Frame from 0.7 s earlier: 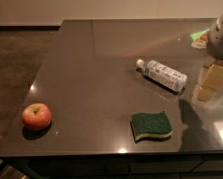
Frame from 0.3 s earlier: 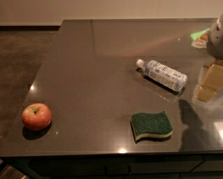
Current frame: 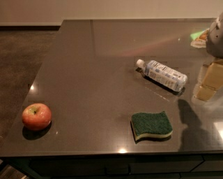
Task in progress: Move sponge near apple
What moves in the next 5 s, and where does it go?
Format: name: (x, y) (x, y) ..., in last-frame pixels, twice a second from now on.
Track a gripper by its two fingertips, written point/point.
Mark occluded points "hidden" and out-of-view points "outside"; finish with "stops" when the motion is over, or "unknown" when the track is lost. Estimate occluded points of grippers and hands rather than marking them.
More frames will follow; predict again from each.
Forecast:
green and yellow sponge: (152, 126) (152, 126) (152, 126) (152, 126) (152, 126) (152, 126) (151, 128) (149, 127) (144, 118) (128, 113) (113, 114)
robot gripper: (192, 44)/(197, 102) (186, 51)/(194, 109) (172, 66)/(186, 128) (157, 83)/(176, 148) (150, 91)/(170, 154) (145, 98)/(163, 154) (145, 108)/(157, 147) (144, 111)/(153, 139) (138, 103)/(147, 130) (124, 97)/(132, 124) (109, 98)/(117, 125)

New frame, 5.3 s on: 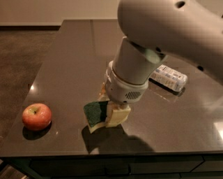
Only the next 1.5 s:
green and yellow sponge: (103, 115) (95, 117) (87, 119) (83, 120)
robot gripper: (99, 100)/(108, 126) (90, 102)/(99, 127) (83, 104)/(91, 129) (78, 105)/(87, 130)

